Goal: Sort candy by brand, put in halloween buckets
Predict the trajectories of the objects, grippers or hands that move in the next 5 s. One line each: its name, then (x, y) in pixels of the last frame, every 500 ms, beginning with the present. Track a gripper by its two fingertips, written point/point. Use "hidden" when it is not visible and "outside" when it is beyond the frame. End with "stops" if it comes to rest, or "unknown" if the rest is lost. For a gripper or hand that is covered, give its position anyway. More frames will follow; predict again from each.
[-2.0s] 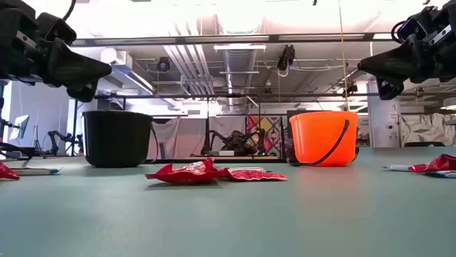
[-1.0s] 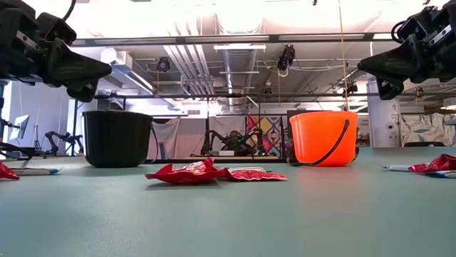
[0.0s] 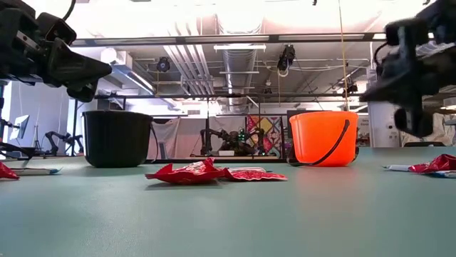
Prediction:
robot's right gripper: (365, 109)/(365, 109) (403, 131)/(404, 131) (421, 147)/(447, 144) (440, 179)/outside (431, 172)/(434, 171) (328, 99)/(329, 99) (308, 106)/(308, 106) (323, 143)/(323, 143) (317, 123)/(327, 124) (272, 64)/(279, 69) (253, 82)/(253, 87)

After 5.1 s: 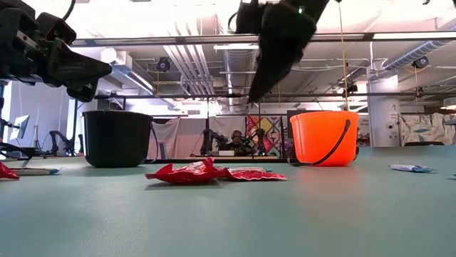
red candy packet: (254, 175) (254, 175) (251, 173) (251, 172) (254, 158) (263, 123) (272, 89) (294, 99) hidden hidden hidden
robot's right gripper: (253, 99)/(252, 103) (248, 172)/(247, 168) (257, 192)/(255, 186) (259, 191)/(258, 188) (241, 152)/(241, 151) (235, 103)/(237, 103) (267, 81)/(271, 81) (290, 107)/(294, 107) (318, 114)/(322, 113) (335, 130)/(341, 128) (317, 117)/(332, 114)

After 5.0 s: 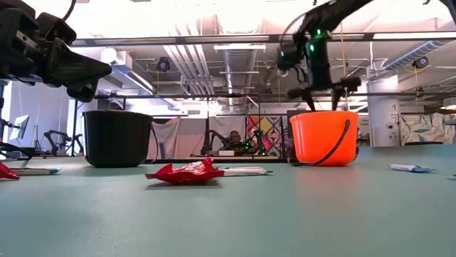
red candy packet: (187, 173) (187, 173) (187, 173) (187, 173) (187, 173) (187, 173) (174, 151) (159, 123) (173, 93) (235, 69) (302, 83)
robot's right gripper: (317, 117)/(332, 114) (253, 71)/(267, 74) (225, 51)/(239, 58) (209, 57)/(224, 71) (188, 108)/(202, 115) (181, 159)/(194, 159) (184, 191)/(195, 185) (179, 179)/(187, 178) (145, 51)/(149, 55) (239, 70)/(239, 70) (313, 83)/(313, 83)

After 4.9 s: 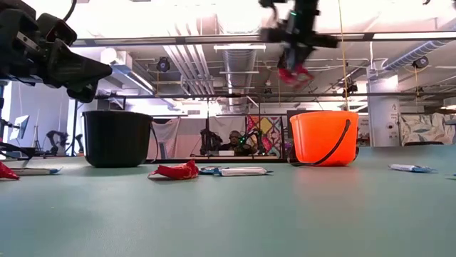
red candy packet: (295, 76) (330, 111) hidden hidden hidden hidden hidden hidden hidden hidden hidden
red candy packet: (176, 171) (176, 171) (176, 171) (176, 171) (176, 171) (176, 172) (181, 173) (197, 167) (214, 146) hidden hidden
robot's right gripper: (296, 77)/(296, 77) (329, 113)/(330, 113) (319, 120)/(328, 119) (285, 75)/(292, 77) (248, 89)/(254, 92) (184, 136)/(200, 138) (167, 180)/(186, 175) (192, 185)/(202, 182) (213, 129)/(215, 129) (269, 102)/(270, 102) (317, 106)/(319, 106)

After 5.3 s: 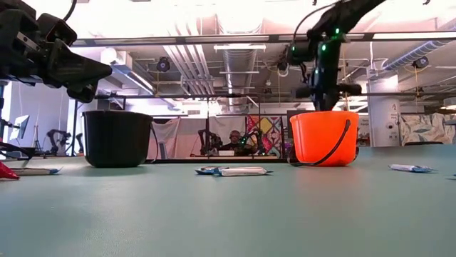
red candy packet: hidden hidden hidden hidden hidden hidden hidden (433, 86) (367, 84) (320, 98) hidden
robot's right gripper: (322, 121)/(323, 121) (321, 128)/(329, 127) (287, 64)/(296, 69) (416, 47)/(434, 67) outside outside outside outside (338, 82)/(339, 82) (321, 94)/(322, 94) (331, 125)/(335, 125)

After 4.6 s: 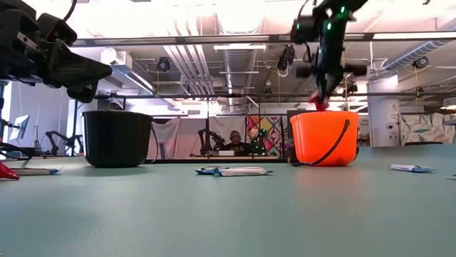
red candy packet: hidden hidden hidden hidden hidden hidden hidden hidden (309, 71) (319, 95) hidden
robot's left gripper: (111, 71)/(110, 71) (111, 71)/(110, 71) (111, 71)/(110, 71) (111, 71)/(110, 71) (111, 71)/(110, 71) (111, 71)/(110, 71) (111, 71)/(110, 71) (111, 71)/(110, 71) (111, 71)/(110, 71) (111, 71)/(110, 71) (114, 28)/(114, 28)
robot's right gripper: (324, 102)/(326, 102) (328, 125)/(335, 124) (310, 84)/(321, 86) (368, 34)/(378, 48) outside outside outside outside (307, 70)/(311, 72) (322, 105)/(325, 105) (321, 129)/(325, 128)

